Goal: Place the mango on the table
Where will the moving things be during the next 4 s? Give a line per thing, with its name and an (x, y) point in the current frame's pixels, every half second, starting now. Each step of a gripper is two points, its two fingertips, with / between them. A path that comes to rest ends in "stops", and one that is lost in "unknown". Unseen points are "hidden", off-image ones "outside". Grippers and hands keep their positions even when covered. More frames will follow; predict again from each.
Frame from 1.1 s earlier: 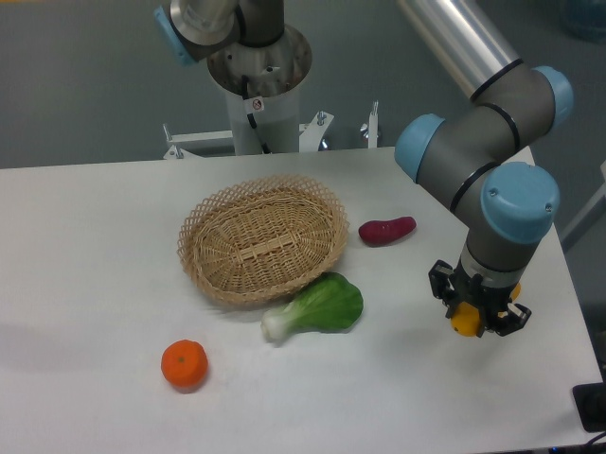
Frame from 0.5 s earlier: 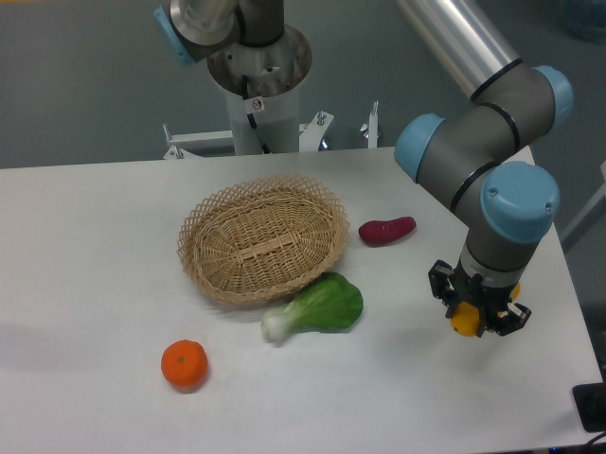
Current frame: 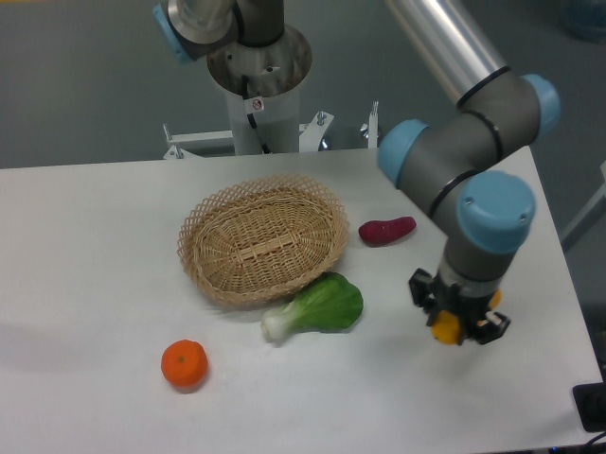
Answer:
yellow mango: (466, 315) (392, 343) (322, 370) (274, 378) (258, 386) stops
gripper: (464, 335)/(437, 320) (382, 368)/(357, 352) (314, 401)/(290, 384) (261, 399)/(238, 378) (255, 402)/(217, 366) (305, 399)/(264, 362) (428, 362)/(381, 324) (507, 328)/(460, 288) (545, 321)/(499, 280)

